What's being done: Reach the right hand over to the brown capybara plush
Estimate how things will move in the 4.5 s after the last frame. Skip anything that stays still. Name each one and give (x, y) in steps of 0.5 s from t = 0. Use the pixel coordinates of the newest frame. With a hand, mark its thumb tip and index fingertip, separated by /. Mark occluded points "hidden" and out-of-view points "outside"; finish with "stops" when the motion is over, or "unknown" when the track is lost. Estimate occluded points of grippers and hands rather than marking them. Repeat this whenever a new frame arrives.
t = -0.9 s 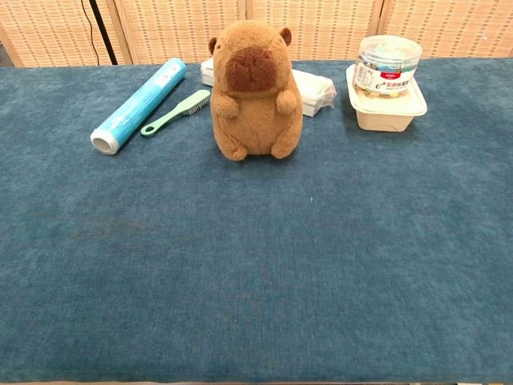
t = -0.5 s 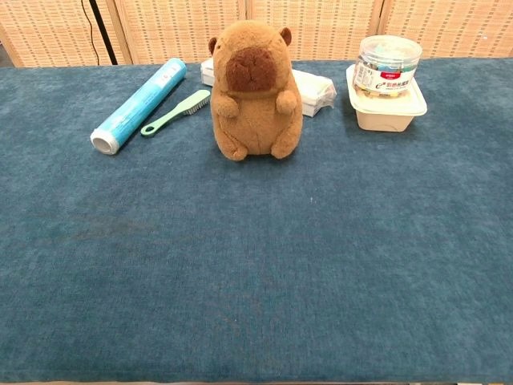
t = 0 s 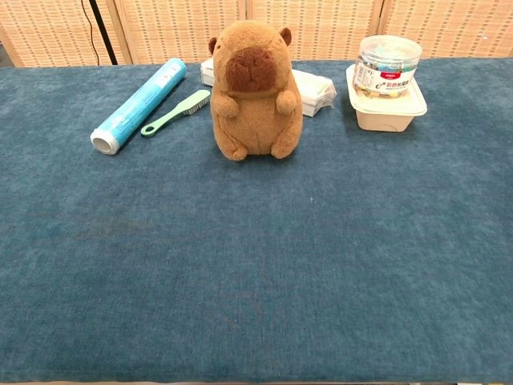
right robot hand: outside (464, 125)/(459, 48) (361, 120)/(356, 83) (314, 128)/(310, 95) (297, 136)/(299, 97) (285, 128)/(291, 91) (280, 123)/(288, 88) (273, 119)/(284, 87) (273, 115)/(284, 90) (280, 97)/(285, 90)

